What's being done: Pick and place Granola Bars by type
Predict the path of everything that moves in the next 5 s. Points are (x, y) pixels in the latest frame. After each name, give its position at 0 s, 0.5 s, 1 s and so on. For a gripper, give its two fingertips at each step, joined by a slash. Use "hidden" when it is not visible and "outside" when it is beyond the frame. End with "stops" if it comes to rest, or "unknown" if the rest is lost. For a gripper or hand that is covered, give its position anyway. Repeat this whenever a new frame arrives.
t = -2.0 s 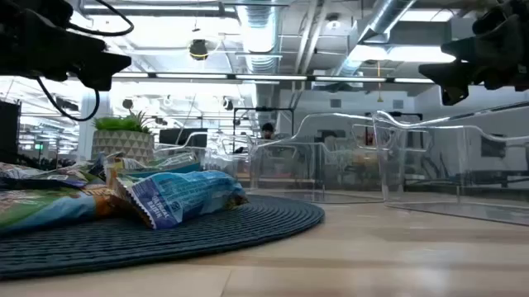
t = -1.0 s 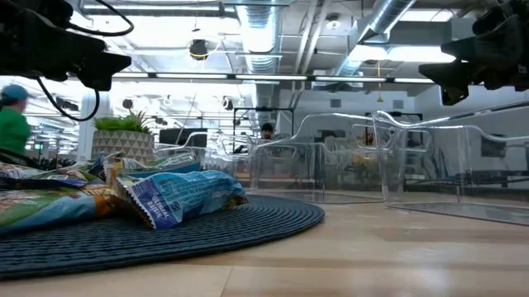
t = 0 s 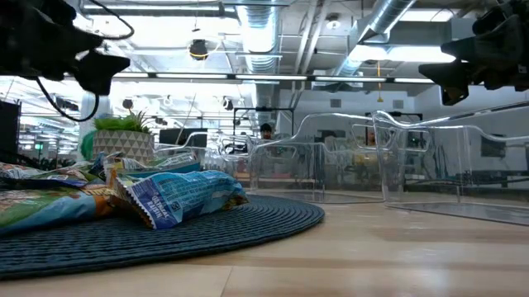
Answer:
blue oatmeal raisin bar: (182, 197) (182, 197) (182, 197) (182, 197) (182, 197) (182, 197) (181, 197) (174, 196) (171, 196) (177, 198) (176, 199)
robot's left gripper: (127, 63)/(101, 40) (114, 75)/(95, 34) (111, 112)/(116, 94) (46, 121)/(53, 117) (1, 133)/(6, 135) outside outside outside outside outside outside

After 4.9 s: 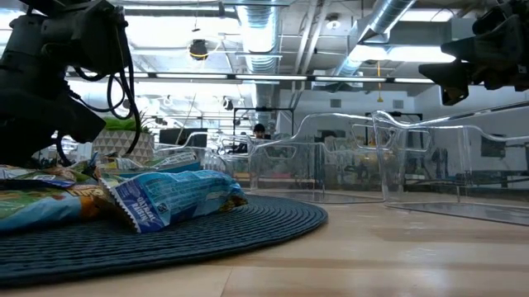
teal and red granola bar: hidden hidden hidden hidden hidden hidden (68, 82) (168, 26) (207, 45) (201, 79) (197, 105)
robot's left gripper: outside outside outside/(3, 189) outside outside (11, 179)/(13, 179) (85, 119)/(89, 115) (192, 24)/(194, 18) (208, 47)/(210, 43) (200, 72)/(202, 69) (191, 103)/(192, 103)

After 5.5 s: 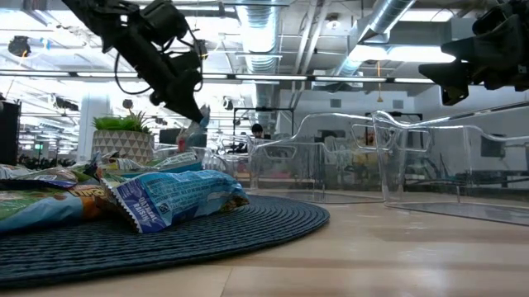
robot's left gripper: (202, 121)/(203, 121) (208, 125)/(212, 124) (212, 115)/(217, 112) (222, 63)/(223, 52) (170, 42)/(170, 19) (88, 87)/(101, 72) (64, 143)/(76, 134) (83, 159)/(93, 152) (80, 159)/(93, 152) (62, 166)/(79, 159) (75, 182)/(90, 178)

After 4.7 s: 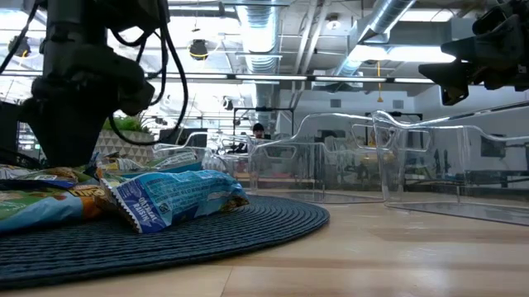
white and red granola bar: (45, 175) (45, 175) (60, 165) (119, 131) (195, 93) (197, 111) (199, 143) hidden hidden hidden hidden
robot's left gripper: (65, 178)/(80, 173) (75, 182)/(86, 178) (80, 175)/(82, 174) (135, 107)/(136, 105) (210, 76)/(212, 74) (197, 107)/(198, 106) (198, 143)/(201, 142) (214, 133)/(223, 125) (227, 72)/(227, 56) (136, 105)/(133, 87) (103, 150)/(97, 140)

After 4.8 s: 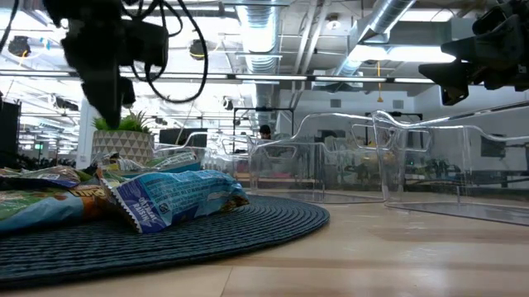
green and teal granola bar: hidden hidden hidden (73, 176) (118, 139) (160, 120) (198, 108) (212, 128) (220, 155) (226, 177) (226, 177)
robot's left gripper: (115, 128)/(110, 115) (94, 173)/(89, 168) (87, 197)/(83, 197) (79, 197)/(77, 196) (129, 146)/(130, 144) (205, 94)/(207, 92) (201, 99)/(203, 98) (219, 133)/(220, 132) (214, 145)/(223, 140) (238, 90)/(243, 81) (158, 95)/(166, 87)

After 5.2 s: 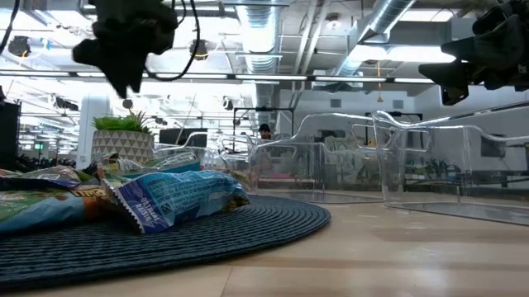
white and tan granola bar: hidden hidden hidden hidden hidden hidden (188, 120) (255, 54) (269, 76) (297, 104) (290, 132)
round dark woven placemat: (141, 235) (141, 235) (141, 235) (141, 235) (138, 233) (134, 231) stops
robot's left gripper: (125, 100)/(135, 95) (93, 130)/(103, 133) (79, 169)/(96, 176) (82, 189)/(101, 195) (86, 192)/(94, 195) (98, 189)/(100, 189) (194, 131)/(196, 129) (262, 61)/(263, 58) (282, 75)/(284, 72) (300, 114)/(302, 113) (294, 156)/(296, 156)

